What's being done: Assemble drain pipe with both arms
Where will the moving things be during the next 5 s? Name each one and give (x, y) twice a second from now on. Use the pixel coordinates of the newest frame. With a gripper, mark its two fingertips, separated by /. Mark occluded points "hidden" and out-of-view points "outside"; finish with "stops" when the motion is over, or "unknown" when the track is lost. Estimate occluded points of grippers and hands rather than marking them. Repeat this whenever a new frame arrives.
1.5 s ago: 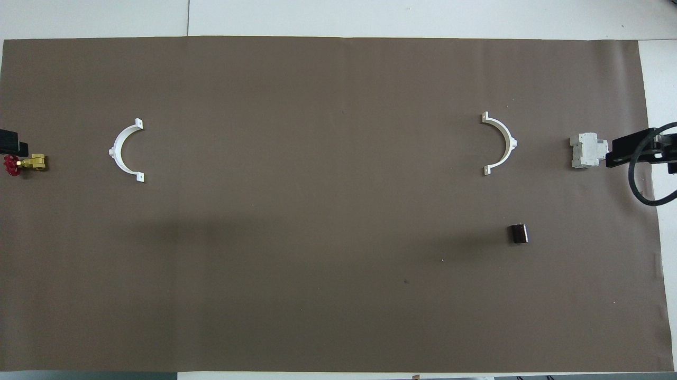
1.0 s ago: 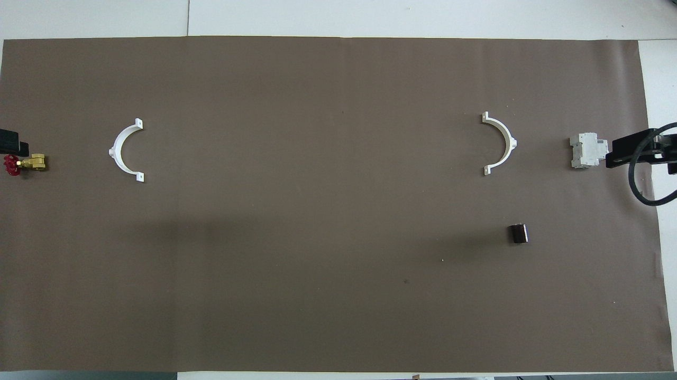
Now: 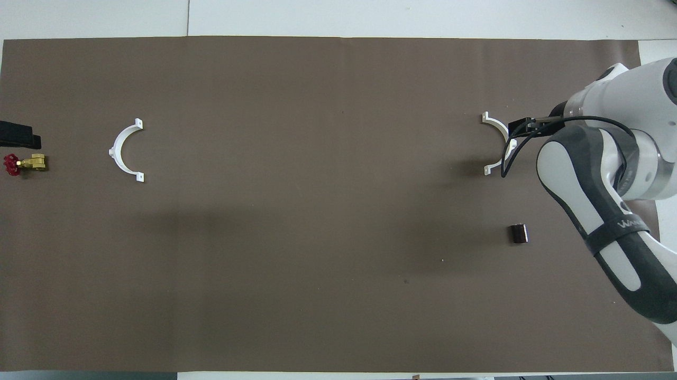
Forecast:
white half-ring pipe clamp: (126, 150) (126, 150) (126, 150) (126, 150) (125, 150) (116, 145) (104, 141) (122, 140) (175, 135) (224, 135) (254, 143)
white half-ring pipe clamp: (500, 144) (500, 144) (500, 144) (500, 143) (500, 143) (471, 130) (400, 130) (337, 149) (318, 161) stops
robot's left gripper: (32, 142)/outside (87, 143)/(42, 147) (116, 139)/(76, 142) (125, 144)/(88, 146) (117, 150)/(108, 151) (108, 145)/(99, 146) (91, 142)/(82, 142) (110, 139)/(101, 139) (169, 135)/(160, 135) (218, 131)/(210, 131) (246, 141)/(238, 141)
robot's right gripper: (553, 133)/(513, 134) (530, 136)/(496, 139) (525, 139)/(500, 141) (522, 142)/(500, 145) (515, 144)/(505, 145) (502, 128)/(493, 129) (415, 131)/(406, 131) (342, 159)/(333, 157) (337, 163)/(328, 163) (333, 160)/(317, 161) (394, 129)/(354, 131)

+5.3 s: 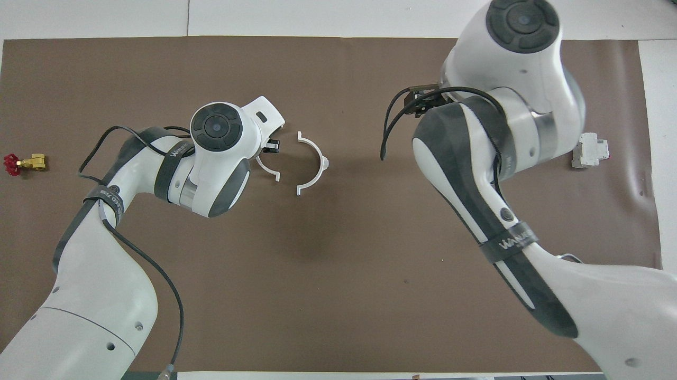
white half-ring pipe clamp: (266, 150) (273, 156) (279, 161) (280, 161) (282, 162) stops
robot's left gripper: (257, 146)/(249, 146) (266, 152)/(258, 151) (271, 157)/(263, 156) (272, 159)/(264, 158) (273, 160)/(265, 159) (274, 161)/(266, 161) (275, 162)/(267, 161) (277, 160)/(268, 159) (277, 159)/(269, 159) (285, 159)/(261, 157) (251, 141)/(212, 142)
robot's right gripper: (469, 111)/(423, 113) (607, 129)/(546, 128) (650, 164)/(586, 162) (655, 169)/(593, 167) (655, 169)/(593, 167) (659, 170)/(596, 168) outside/(618, 168) outside/(616, 168) stops

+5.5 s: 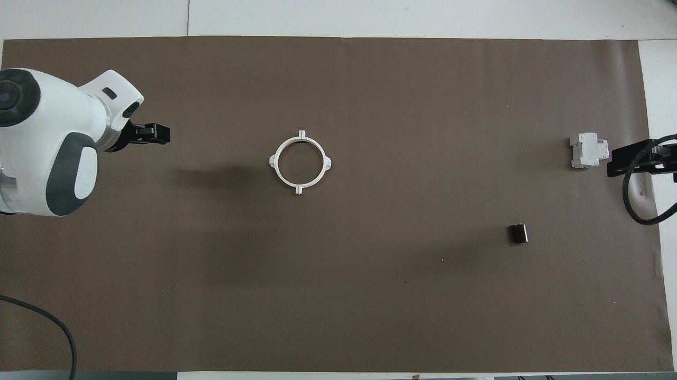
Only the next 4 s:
robot's left gripper: (160, 138)/(116, 140) (79, 141)/(30, 145) (6, 149)/outside (2, 157)/outside (3, 156)/outside (20, 153)/outside (15, 155)/outside (14, 151)/outside (31, 151)/outside

